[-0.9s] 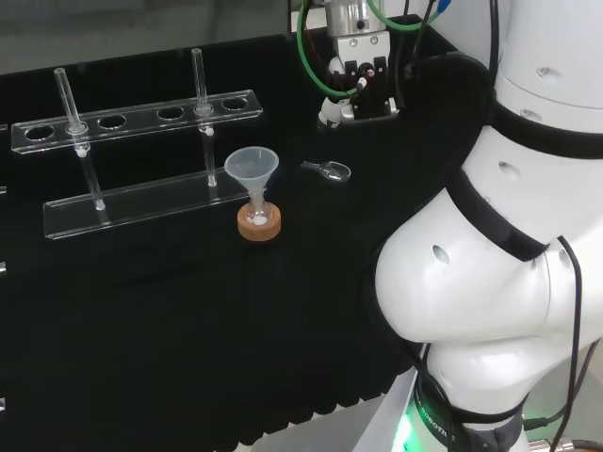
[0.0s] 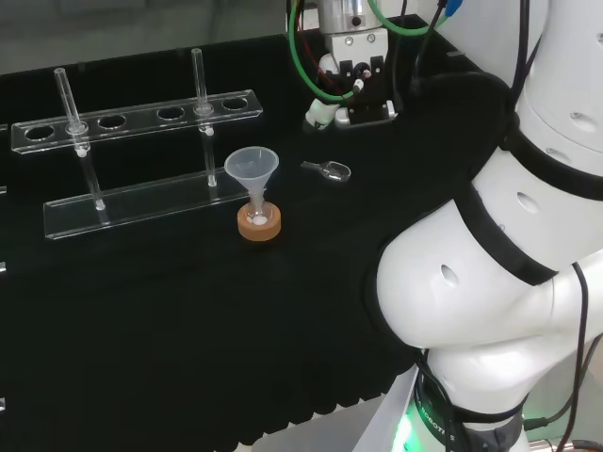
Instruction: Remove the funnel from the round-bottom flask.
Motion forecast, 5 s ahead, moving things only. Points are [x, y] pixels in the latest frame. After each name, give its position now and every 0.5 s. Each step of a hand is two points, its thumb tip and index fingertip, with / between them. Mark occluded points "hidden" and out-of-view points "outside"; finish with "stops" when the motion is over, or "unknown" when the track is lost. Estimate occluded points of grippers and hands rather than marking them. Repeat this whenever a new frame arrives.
white robot hand: [308, 129]/[351, 103] [281, 139]/[329, 109] [256, 150]/[307, 115] [237, 171]/[283, 134] [231, 187]/[269, 148] [236, 193]/[264, 153] [242, 196]/[262, 154] [244, 192]/[263, 152] [241, 189]/[264, 150] [240, 191]/[266, 153] [240, 198]/[267, 159]

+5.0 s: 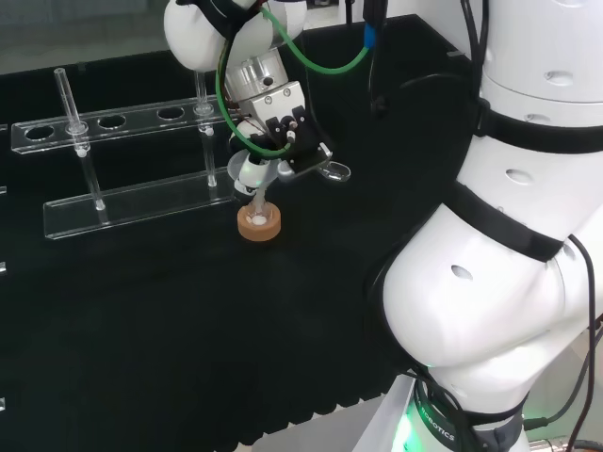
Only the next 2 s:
translucent plastic funnel: [255, 176] [257, 175] [256, 163] [256, 140] [257, 124]
white robot hand: [240, 198]/[267, 159] [241, 199]/[266, 159] [237, 183]/[262, 144] [236, 161]/[261, 119] [233, 144]/[259, 103]

